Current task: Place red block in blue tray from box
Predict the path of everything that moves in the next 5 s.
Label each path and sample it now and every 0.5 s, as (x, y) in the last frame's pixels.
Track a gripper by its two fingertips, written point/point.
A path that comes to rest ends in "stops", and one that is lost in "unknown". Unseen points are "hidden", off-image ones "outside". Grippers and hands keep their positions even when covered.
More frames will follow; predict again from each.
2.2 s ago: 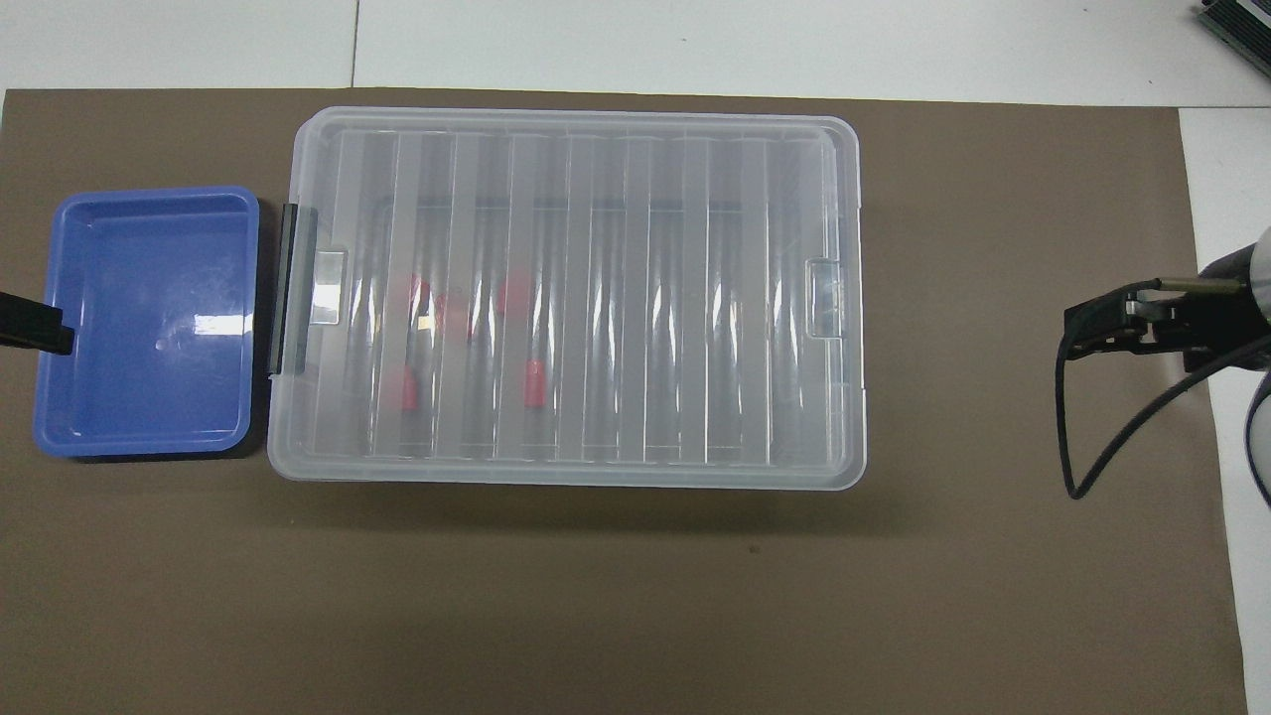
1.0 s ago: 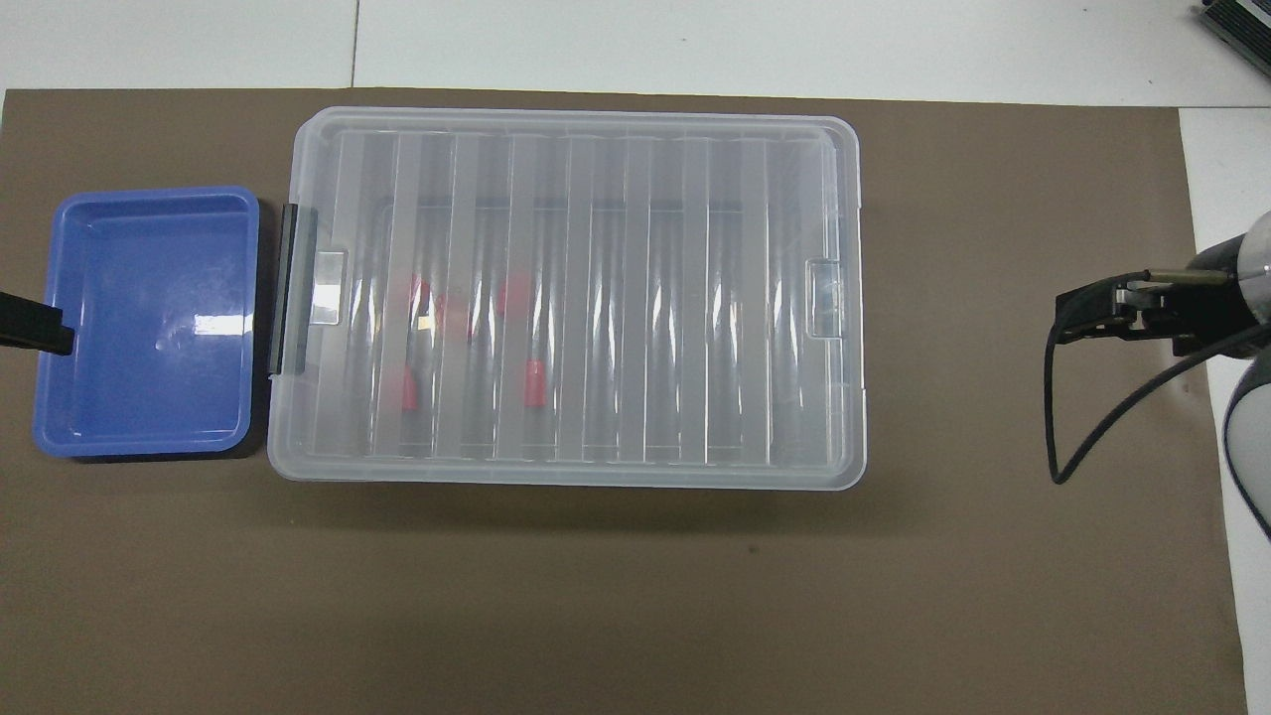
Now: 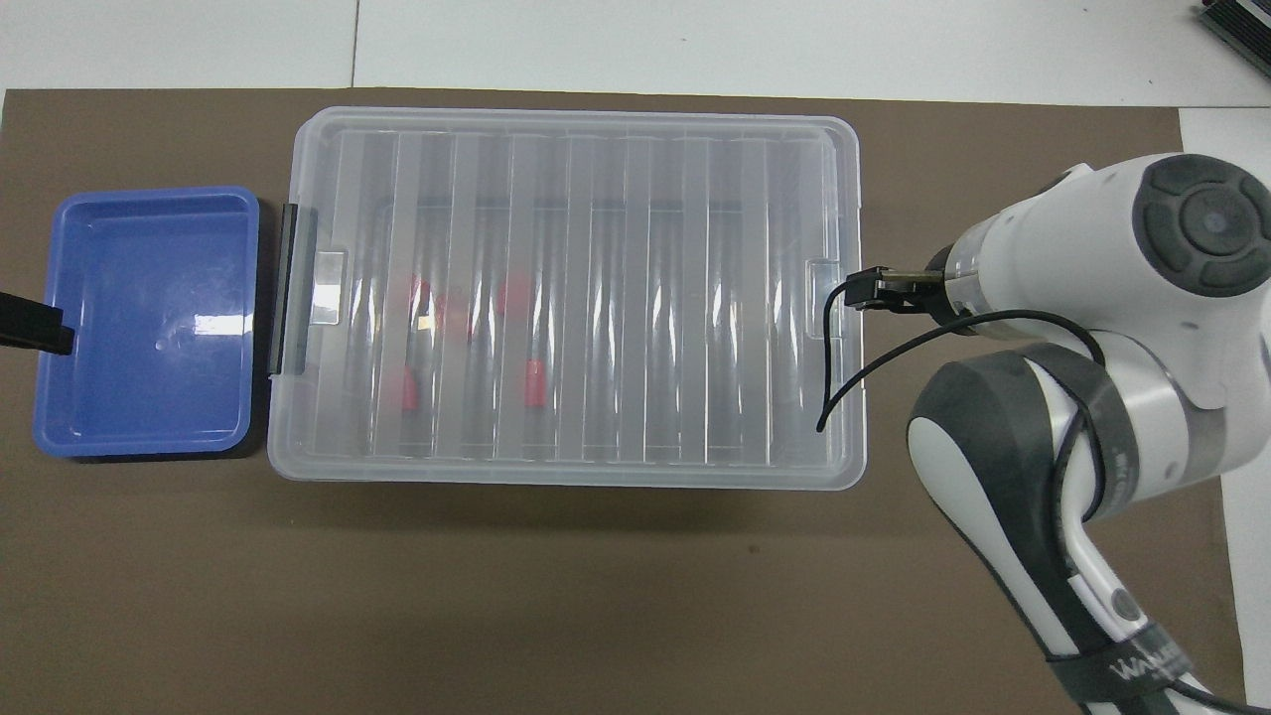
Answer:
clear plastic box lid: (574, 298) (574, 298) (575, 298) (589, 298) (666, 298) (723, 299) (770, 301) (786, 302) stops
robot's left gripper: (55, 339)/outside (55, 339)/outside (55, 339)/outside (55, 339)/outside (71, 343)/outside (230, 264)/(128, 307) (415, 249)/(339, 285) (484, 287)/(422, 320) (472, 288)/(412, 318) (469, 291)/(417, 318) (455, 300)/(433, 311)
robot's right gripper: (949, 307)/(861, 300) (915, 311)/(832, 306) (924, 310)/(841, 310) (961, 298)/(878, 307) (1016, 287)/(936, 306) (1085, 280)/(1010, 312) (1118, 278)/(1048, 319) (1124, 278)/(1054, 320) (1127, 279)/(1057, 321) (1150, 298)/(1065, 327) (1138, 309)/(1041, 316)

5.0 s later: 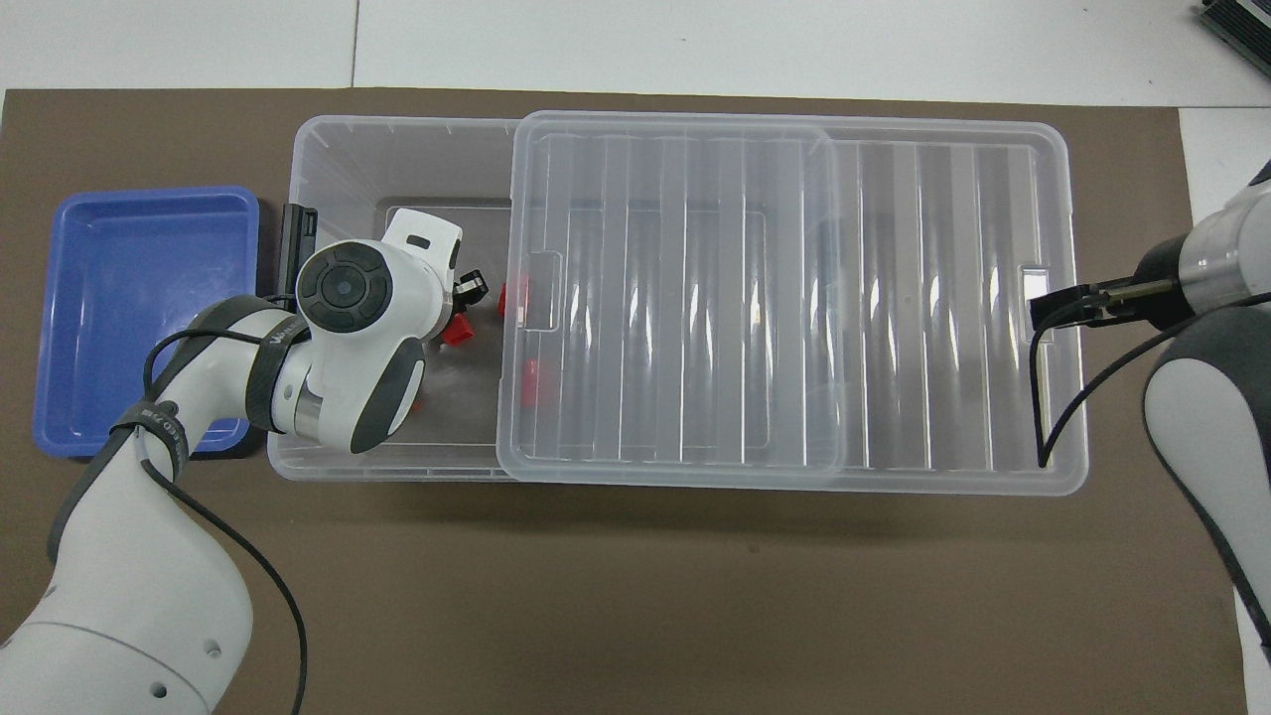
clear plastic box lid: (788, 302) (788, 302) (788, 302) (788, 302) (788, 302) (788, 302) (788, 302) (788, 302) (788, 302) (783, 302) (740, 301)
red block: (453, 326) (411, 310) (223, 312) (31, 307) (63, 326) (148, 355) (168, 364) stops
robot's left gripper: (455, 300)/(433, 311) (421, 285)/(395, 298) (248, 286)/(212, 293) (19, 282)/outside (133, 311)/(105, 308) (180, 344)/(154, 341) (184, 347)/(158, 343) (191, 355)/(163, 350) (186, 342)/(119, 331) (104, 291)/(13, 292) (95, 301)/outside
robot's right gripper: (1138, 309)/(1041, 316) (1153, 311)/(1049, 309) (1180, 338)/(1071, 334) (1172, 350)/(1066, 345) (1172, 350)/(1066, 345) (1172, 350)/(1065, 345) (1173, 337)/(1068, 331) (1144, 310)/(1096, 303) (1104, 284)/(1104, 284) (1076, 286)/(1075, 285) (1018, 298)/(1017, 298)

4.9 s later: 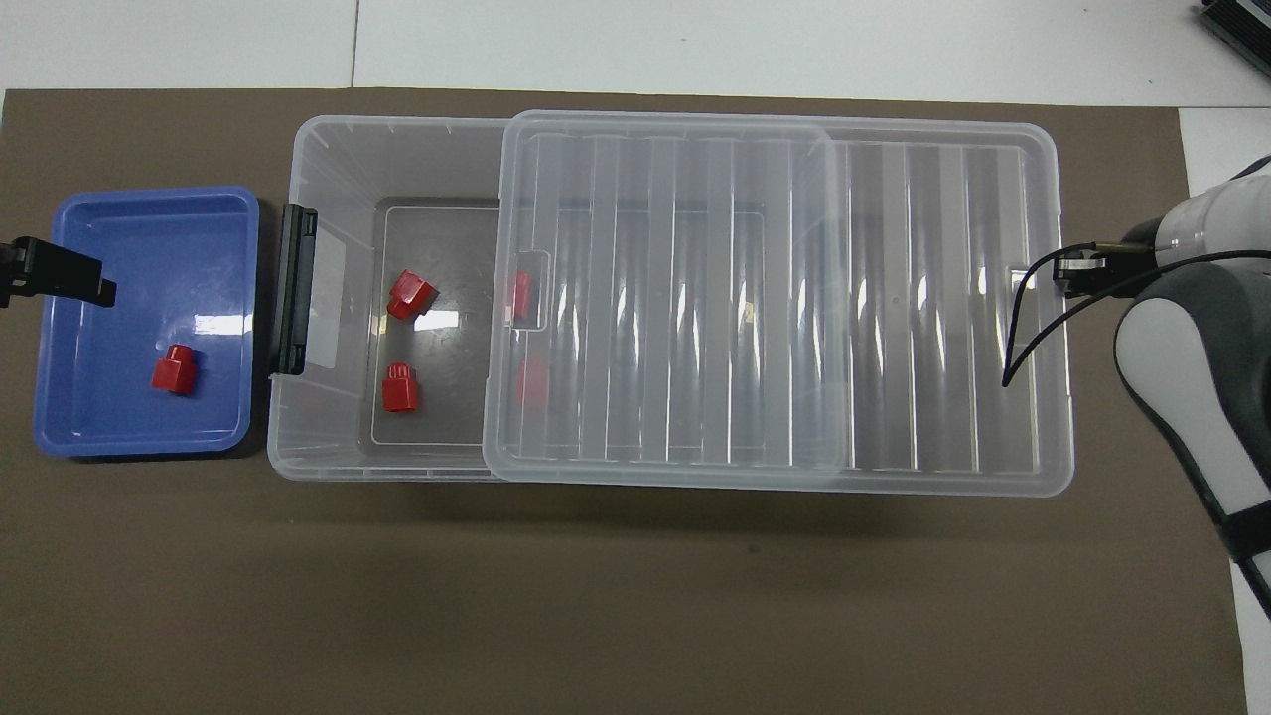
clear plastic box lid: (776, 302) (652, 298) (602, 298) (583, 298) stops
robot's left gripper: (95, 302)/outside (76, 297)/outside (105, 307)/outside (161, 314)/(49, 321) (169, 303)/(50, 306) (153, 302)/(34, 307) stops
robot's right gripper: (1040, 295)/(1039, 295) (953, 310)/(952, 310) (899, 321)/(899, 321) (877, 328)/(876, 329) (889, 329)/(888, 329) (1010, 330)/(996, 329) (1122, 324)/(1030, 312) (1164, 312)/(1057, 297) (1175, 331)/(1067, 315) (1200, 354)/(1090, 336) (1195, 357)/(1084, 340)

